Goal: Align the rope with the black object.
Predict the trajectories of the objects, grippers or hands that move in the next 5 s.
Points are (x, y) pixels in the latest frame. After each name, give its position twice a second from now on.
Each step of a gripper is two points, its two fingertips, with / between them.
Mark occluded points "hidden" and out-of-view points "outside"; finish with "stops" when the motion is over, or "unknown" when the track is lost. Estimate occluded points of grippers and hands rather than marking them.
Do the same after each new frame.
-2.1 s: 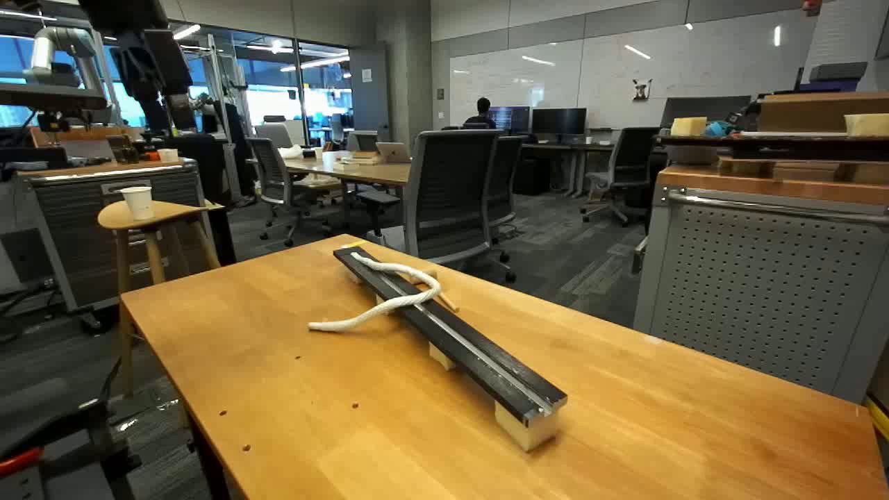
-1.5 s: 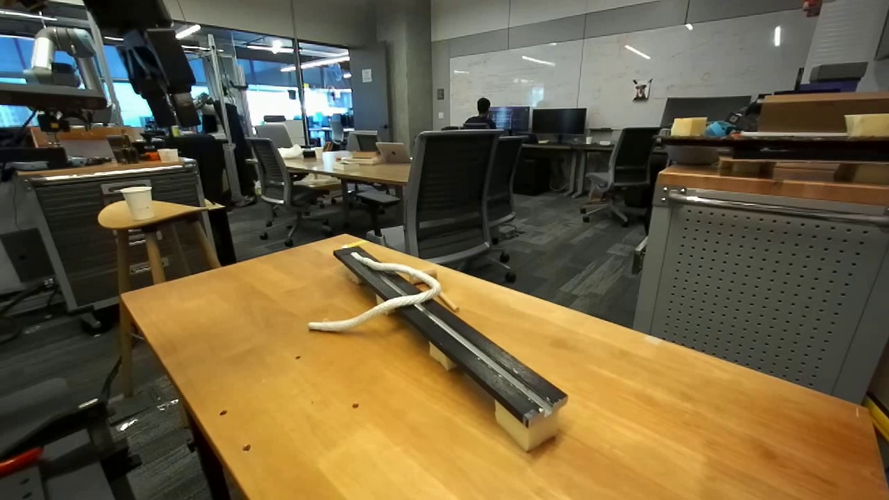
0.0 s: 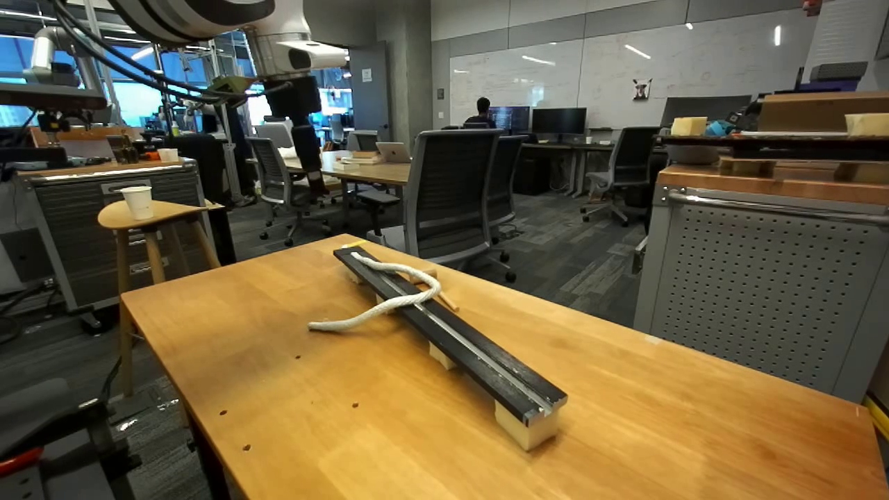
gripper: (320, 192)/(316, 180) (320, 194)/(316, 181) (315, 242)/(319, 224) (306, 281)/(317, 258) (329, 301)/(339, 277) (332, 330)/(340, 305) (328, 341)/(334, 316) (330, 338)/(333, 326) (332, 335)/(333, 332) (356, 341)/(356, 338) (385, 329)/(384, 326)

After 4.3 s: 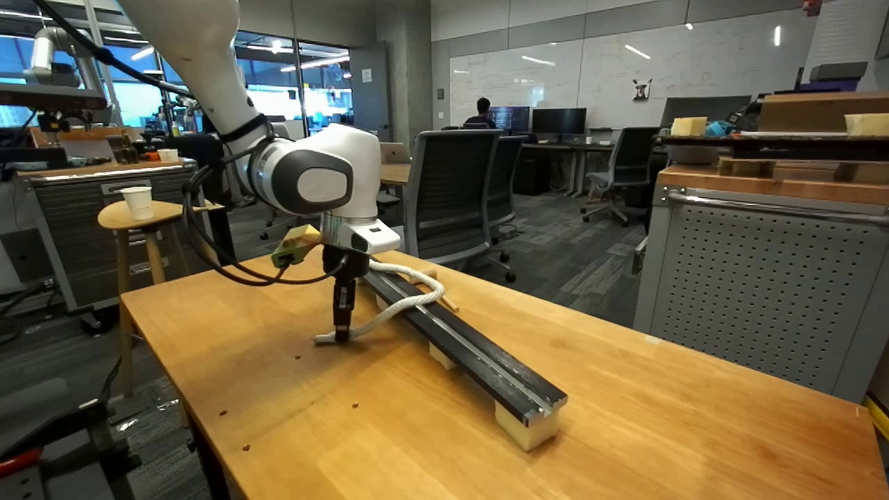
white rope: (390, 300) (397, 295) (403, 291) (405, 288) (404, 287) (403, 285) (403, 283) (404, 281) (407, 283) (411, 286) (415, 289)
gripper: (342, 339)/(342, 336) (370, 334)/(370, 331) (393, 324)/(392, 323) (405, 297)/(403, 296) (434, 269)/(432, 268) (441, 289)/(438, 289) (425, 310)/(420, 311) (440, 275)/(434, 277) (437, 264)/(430, 267) (457, 268)/(450, 271) (477, 292)/(470, 295)

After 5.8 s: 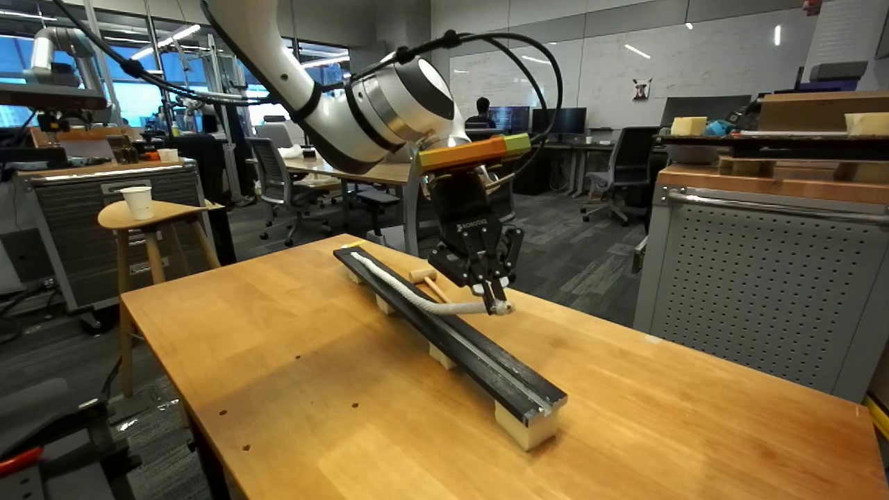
white rope: (424, 296) (424, 302) (433, 297) (438, 298) (441, 300) (443, 304) (444, 310) (444, 315) stops
gripper: (506, 309)/(499, 311) (493, 334)/(485, 335) (509, 328)/(501, 329) (539, 323)/(532, 326) (540, 323)/(533, 326) (534, 341)/(527, 344) (533, 354)/(526, 357) (533, 362)/(526, 364) (526, 374)/(519, 376) (526, 376)/(519, 378) (534, 368)/(527, 370)

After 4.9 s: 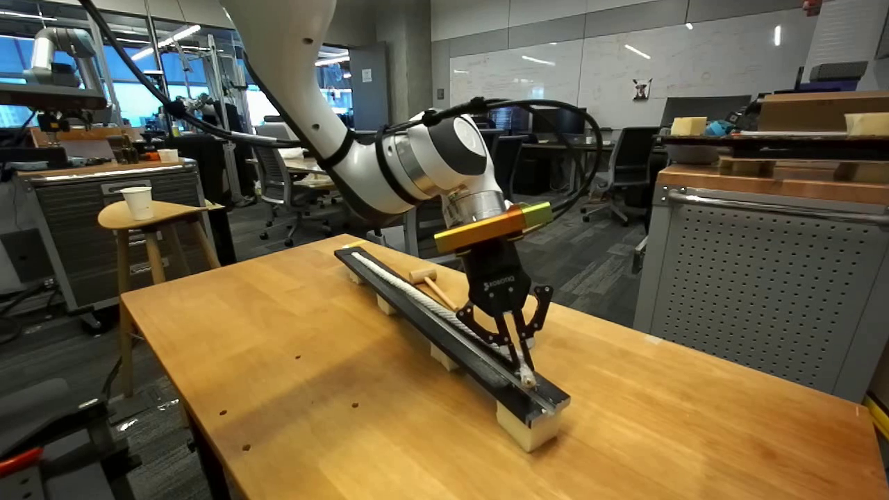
gripper: (531, 370)/(524, 372) (530, 379)/(523, 381) (517, 383)/(509, 385) (508, 372)/(501, 374) (514, 365)/(506, 367) (528, 370)/(520, 373) (530, 371)/(523, 374) (538, 367)/(532, 370) (536, 373)/(530, 376) (529, 381)/(523, 384) (527, 377)/(520, 381)

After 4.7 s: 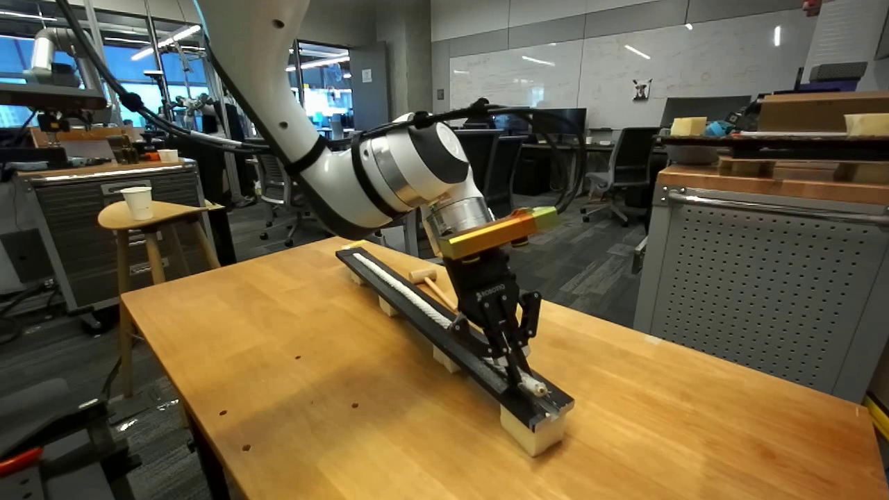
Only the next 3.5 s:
gripper: (528, 378)/(522, 382) (527, 377)/(520, 380) (527, 377)/(520, 380) (538, 369)/(507, 386) (537, 354)/(479, 380) (509, 343)/(447, 357) (482, 345)/(422, 342) (481, 348)/(421, 345)

